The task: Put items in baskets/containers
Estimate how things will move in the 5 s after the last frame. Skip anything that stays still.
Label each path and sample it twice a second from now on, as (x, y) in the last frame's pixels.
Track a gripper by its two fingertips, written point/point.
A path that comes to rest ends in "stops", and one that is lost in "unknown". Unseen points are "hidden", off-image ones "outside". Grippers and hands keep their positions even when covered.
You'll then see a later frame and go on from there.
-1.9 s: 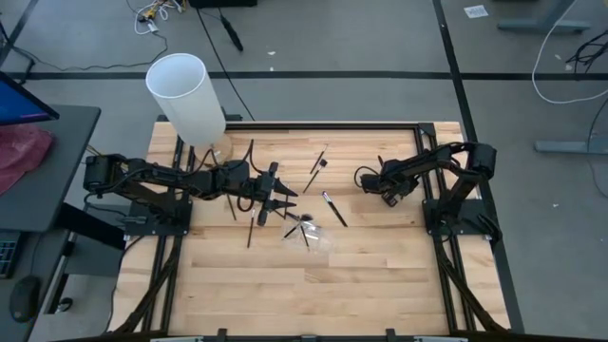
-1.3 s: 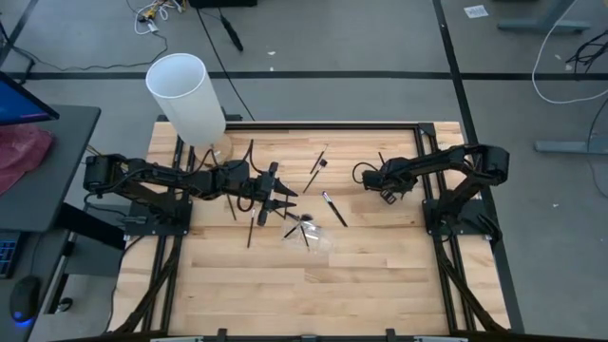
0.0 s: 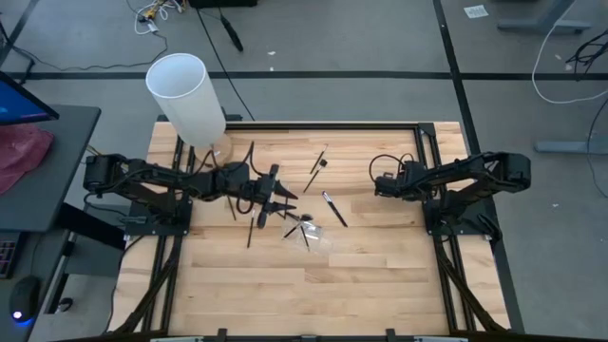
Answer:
robot's left gripper: (298, 199)/(296, 208) (298, 202)/(296, 210) (297, 196)/(296, 204) (297, 191)/(296, 199) (297, 191)/(296, 200) (297, 191)/(296, 200) (297, 191)/(296, 200) (297, 191)/(296, 200) (297, 194)/(296, 203) (308, 195)/(307, 203) (310, 192)/(308, 200)
robot's right gripper: (407, 181)/(412, 182) (390, 177)/(391, 177) (357, 187)/(357, 187) (355, 192)/(355, 192) (352, 192)/(357, 189) (355, 190)/(359, 185) (351, 190)/(357, 183) (352, 188)/(353, 187) (333, 182)/(333, 181) (308, 177)/(308, 177) (297, 188)/(297, 187)

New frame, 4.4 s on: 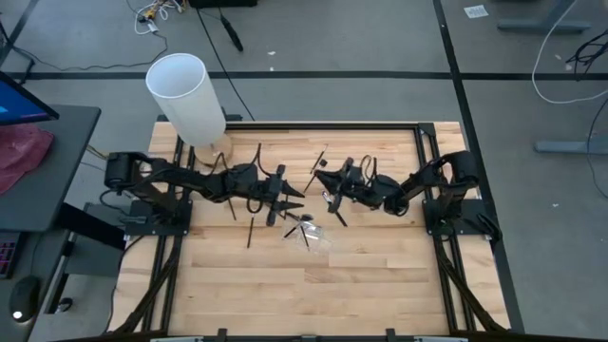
slim black makeup brush: hidden hidden hidden (302, 191) (303, 192) (305, 193) (306, 194) (307, 194) (313, 201) (321, 213) (330, 225)
robot's left gripper: (305, 197)/(304, 205) (311, 191)/(309, 199) (309, 194)/(307, 204) (312, 188)/(310, 202) (310, 189)/(309, 194) (312, 196)/(312, 196) (313, 198)/(313, 199) (308, 193)/(308, 194) (308, 194)/(308, 195) (308, 188)/(308, 196) (296, 174)/(297, 187)
robot's right gripper: (314, 174)/(314, 174) (298, 186)/(298, 186) (296, 189)/(296, 189) (295, 192)/(295, 192) (293, 195)/(293, 194) (293, 197)/(293, 193) (305, 205)/(306, 195) (305, 196)/(308, 186) (302, 190)/(303, 185) (310, 182)/(310, 182) (328, 223)/(328, 223)

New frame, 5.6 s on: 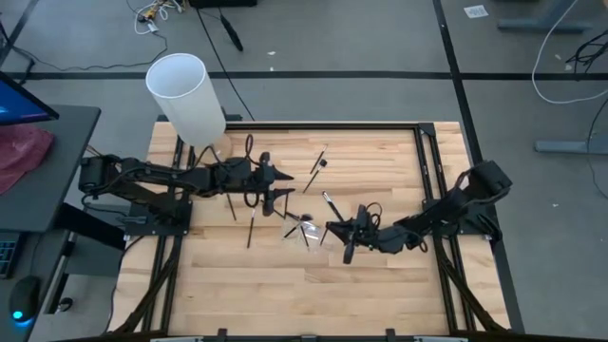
silver-tipped black makeup brush: (334, 207) (334, 207) (334, 207) (334, 207) (334, 207) (336, 205) (337, 204) (337, 201) (338, 193) (328, 195) (317, 198)
robot's left gripper: (294, 178)/(295, 189) (293, 178)/(295, 188) (294, 178)/(295, 189) (294, 178)/(295, 189) (294, 178)/(295, 189) (294, 178)/(295, 189) (293, 178)/(295, 189) (293, 179)/(294, 190) (293, 179)/(294, 190) (308, 189)/(307, 200) (313, 184)/(311, 199)
robot's right gripper: (326, 226)/(326, 225) (324, 231)/(326, 226) (335, 226)/(339, 218) (345, 201)/(351, 195) (334, 206)/(339, 200) (334, 205)/(339, 200) (340, 202)/(340, 201) (339, 201)/(339, 201) (336, 192)/(337, 192) (328, 181)/(328, 181) (318, 198)/(318, 197)

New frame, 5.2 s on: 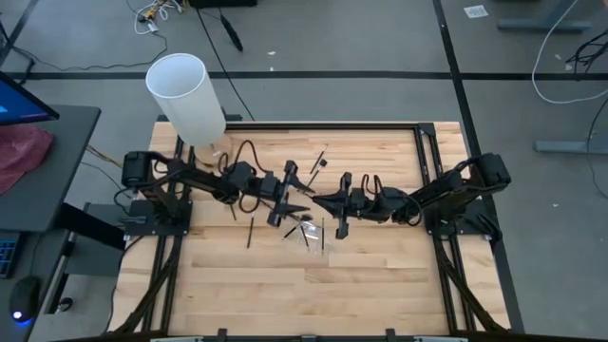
silver-tipped black makeup brush: (313, 199) (312, 201) (297, 204) (282, 218) (283, 219) (286, 225) stops
robot's left gripper: (315, 192)/(310, 209) (313, 203)/(312, 208) (295, 201)/(295, 202) (285, 215)/(284, 216) (289, 222)/(289, 223) (293, 227)/(292, 229) (296, 219)/(293, 226) (285, 191)/(283, 198) (251, 171)/(254, 176) (224, 192)/(230, 194) (224, 186)/(230, 187)
robot's right gripper: (313, 199)/(313, 199) (313, 202)/(313, 201) (316, 198)/(318, 193) (317, 197)/(318, 192) (317, 194)/(319, 189) (317, 195)/(319, 190) (317, 195)/(319, 190) (318, 195)/(320, 190) (321, 193)/(323, 188) (327, 182)/(329, 177) (327, 178)/(329, 173)

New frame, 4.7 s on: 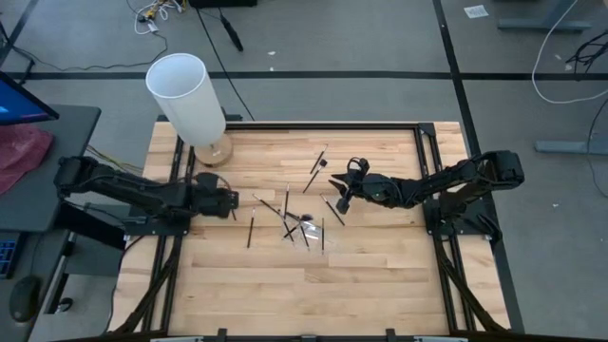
silver-tipped black makeup brush: (230, 203) hidden hidden hidden hidden hidden (236, 209) (239, 207) stops
robot's left gripper: (223, 189)/(228, 190) (222, 191)/(231, 192) (223, 190)/(233, 192) (226, 191)/(232, 192) (230, 192)/(231, 192) (255, 192)/(255, 192) (250, 196)/(255, 200) (240, 202)/(247, 210) (237, 206)/(241, 211) (239, 207)/(240, 208) (242, 208)/(243, 208)

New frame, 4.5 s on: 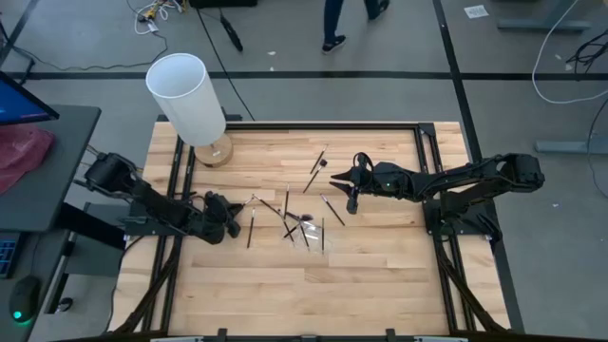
silver-tipped black makeup brush: (240, 208) (243, 209) (247, 207) (255, 198) (270, 184) (292, 179) (305, 184) (305, 185) (307, 186) (311, 187) (332, 211)
robot's left gripper: (239, 207)/(240, 208) (242, 208)/(243, 208) (251, 209)/(251, 209) (255, 200)/(256, 200) (273, 181)/(273, 182) (294, 179)/(295, 179) (304, 183)/(305, 184) (306, 185)/(306, 186) (306, 186)/(306, 187) (301, 178)/(305, 188) (297, 174)/(304, 187)
robot's right gripper: (330, 182)/(331, 177) (330, 187)/(331, 182) (330, 189)/(331, 184) (330, 190)/(331, 184) (322, 188)/(323, 182) (317, 190)/(317, 180) (311, 189)/(311, 179) (311, 183)/(312, 178) (310, 183)/(309, 182) (317, 183)/(317, 183) (352, 201)/(351, 200)

